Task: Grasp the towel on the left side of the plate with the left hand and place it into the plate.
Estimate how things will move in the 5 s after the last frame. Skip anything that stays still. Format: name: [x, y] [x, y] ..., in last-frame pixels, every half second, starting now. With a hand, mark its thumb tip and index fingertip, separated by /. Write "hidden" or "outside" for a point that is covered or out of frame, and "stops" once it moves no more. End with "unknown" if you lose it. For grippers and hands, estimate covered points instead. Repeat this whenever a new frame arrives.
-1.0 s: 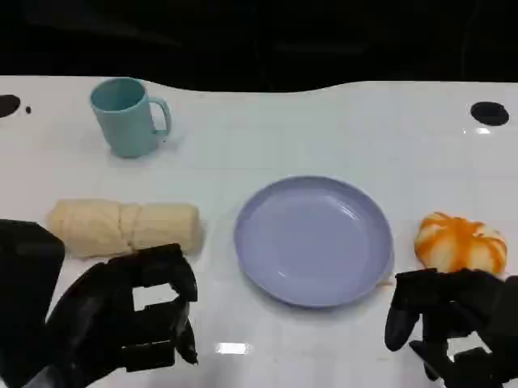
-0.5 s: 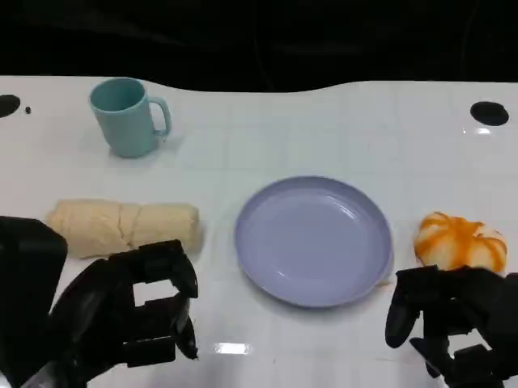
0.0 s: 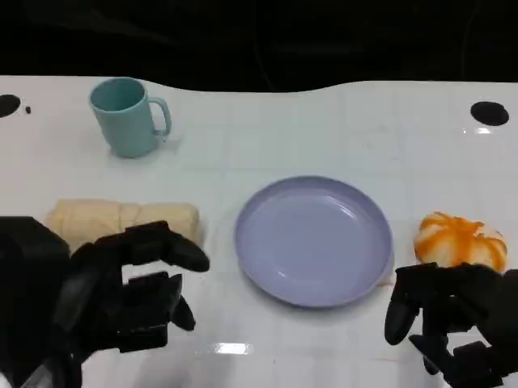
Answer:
rolled beige towel: [124, 229] [124, 229] [124, 230] [123, 233] [123, 235] [150, 223] [194, 202] [271, 213] [298, 250] [311, 227] [308, 236]
left black robot hand: [179, 276]/[207, 266] [166, 274]/[188, 203] [157, 269]/[174, 186] [149, 262]/[165, 201] [142, 255]/[156, 215] [160, 243]/[176, 206] [194, 228]/[216, 181] [265, 235]/[295, 190] [290, 251]/[331, 202] [293, 252]/[334, 178] [274, 258]/[304, 179]

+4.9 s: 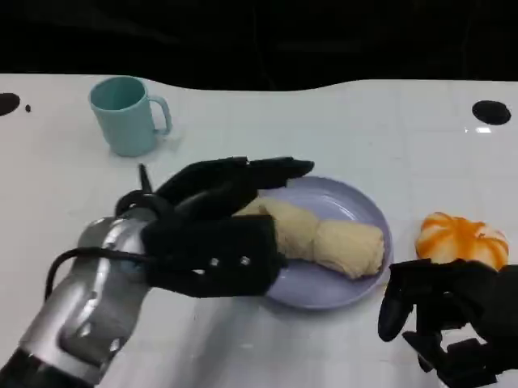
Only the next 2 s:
left black robot hand: [283, 261]/[312, 165] [236, 245]/[272, 236] [219, 262]/[245, 256] [201, 279]/[218, 276] [187, 293]/[196, 293]

